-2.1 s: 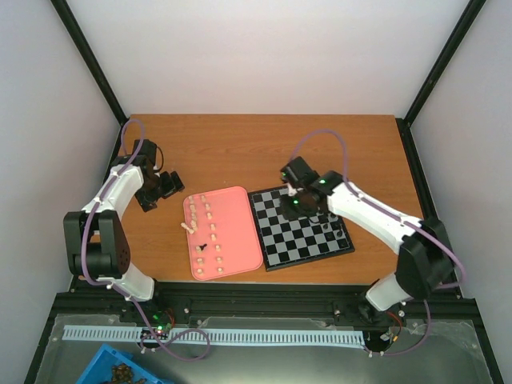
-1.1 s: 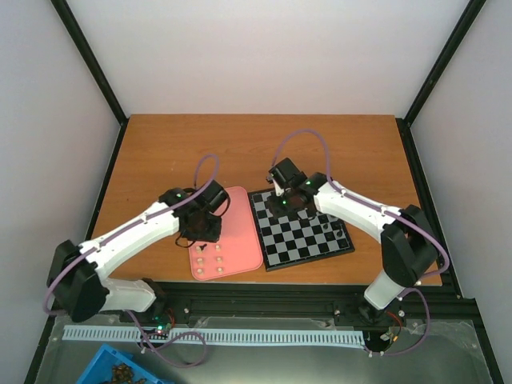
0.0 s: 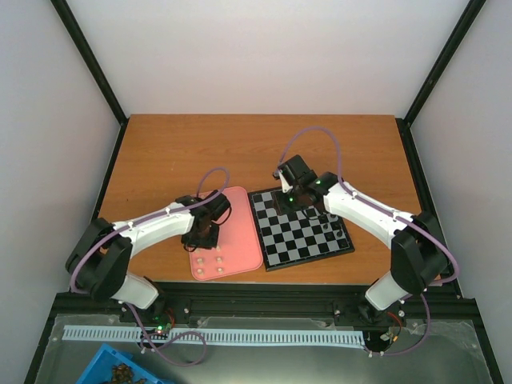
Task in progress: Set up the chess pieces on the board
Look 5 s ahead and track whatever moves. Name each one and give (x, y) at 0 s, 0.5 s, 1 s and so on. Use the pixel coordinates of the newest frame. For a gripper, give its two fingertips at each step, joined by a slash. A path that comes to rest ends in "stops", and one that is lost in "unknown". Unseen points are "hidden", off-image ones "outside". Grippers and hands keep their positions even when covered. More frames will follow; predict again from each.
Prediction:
robot's left gripper: (199, 243)/(206, 243) (199, 241)/(206, 242) (202, 238)/(211, 238) (202, 234)/(211, 234) (202, 233)/(210, 233) (210, 226)/(217, 225) (210, 229)/(218, 228) (206, 235)/(212, 235) (202, 230)/(214, 230) (207, 230)/(214, 230) (211, 231)/(212, 231)

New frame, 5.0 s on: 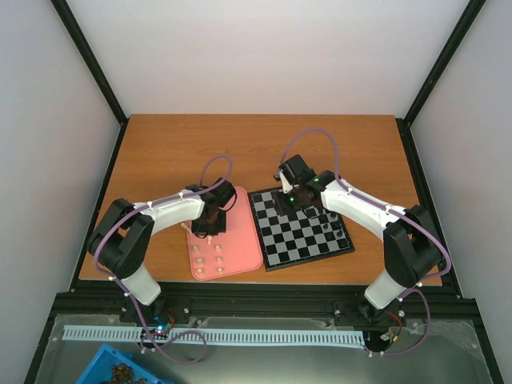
black chess pawn: hidden hidden (229, 212) (232, 203) (237, 205) (240, 199) hidden hidden hidden (214, 187) (211, 184)
cream chess pawn: (210, 239) (209, 233) (226, 218) (232, 209) (237, 212) (240, 206) (240, 205) (239, 205) (235, 206) (244, 220) (246, 229)
robot's left gripper: (210, 231)/(211, 231) (209, 225)/(210, 225) (228, 207)/(229, 207) (229, 199)/(230, 198) (238, 202)/(238, 202) (240, 196)/(241, 195) (241, 194)/(241, 193) (240, 192)/(240, 192) (232, 193)/(233, 193) (220, 189)/(221, 188) (209, 180)/(210, 180)
robot's right gripper: (275, 208)/(287, 204) (275, 208)/(287, 204) (271, 202)/(282, 199) (260, 210)/(268, 206) (255, 210)/(264, 206) (246, 208)/(254, 205) (236, 204)/(244, 203) (236, 202)/(238, 201) (232, 204)/(234, 204) (236, 213)/(239, 212) (245, 228)/(247, 227)

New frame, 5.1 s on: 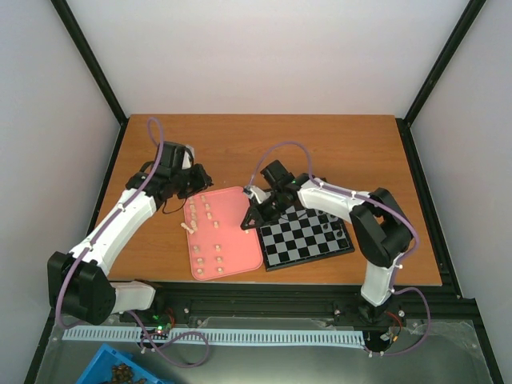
cream chess pawn: (246, 230) (242, 238) (238, 247) (238, 247) (238, 247) hidden hidden hidden hidden hidden hidden
robot's left gripper: (209, 180)/(210, 180) (209, 179)/(210, 178) (215, 181)/(215, 180) (266, 205)/(267, 206) (310, 231)/(311, 232) (330, 246)/(331, 247) (335, 245)/(336, 246) (334, 244)/(335, 244) (336, 243)/(337, 243) (336, 243)/(337, 243) (329, 242)/(337, 249)
robot's right gripper: (242, 228)/(245, 227) (238, 230)/(246, 228) (253, 203)/(264, 201) (310, 167)/(327, 168) (341, 174)/(359, 177) (347, 172)/(366, 175) stops

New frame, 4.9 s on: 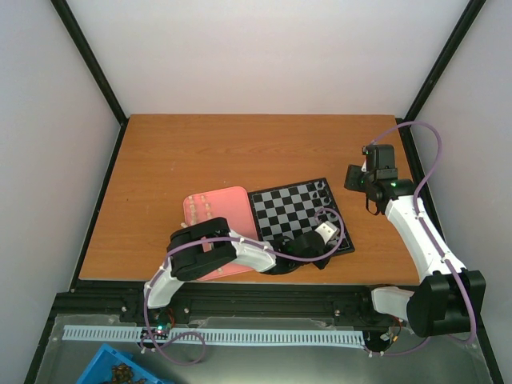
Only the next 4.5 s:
robot's left gripper: (329, 242)/(337, 249) (323, 241)/(334, 250) (323, 238)/(323, 238) (322, 252)/(322, 252) (326, 250)/(326, 250) (331, 249)/(331, 249) (333, 249)/(333, 249) (330, 249)/(330, 249) (309, 237)/(324, 252) (253, 180)/(281, 191)
robot's right gripper: (349, 174)/(369, 177) (349, 174)/(368, 178) (348, 175)/(367, 178) (348, 174)/(368, 178) (348, 176)/(368, 179) (348, 175)/(368, 179) (348, 175)/(368, 179) (347, 176)/(367, 179) (346, 175)/(367, 179) (339, 171)/(369, 177)

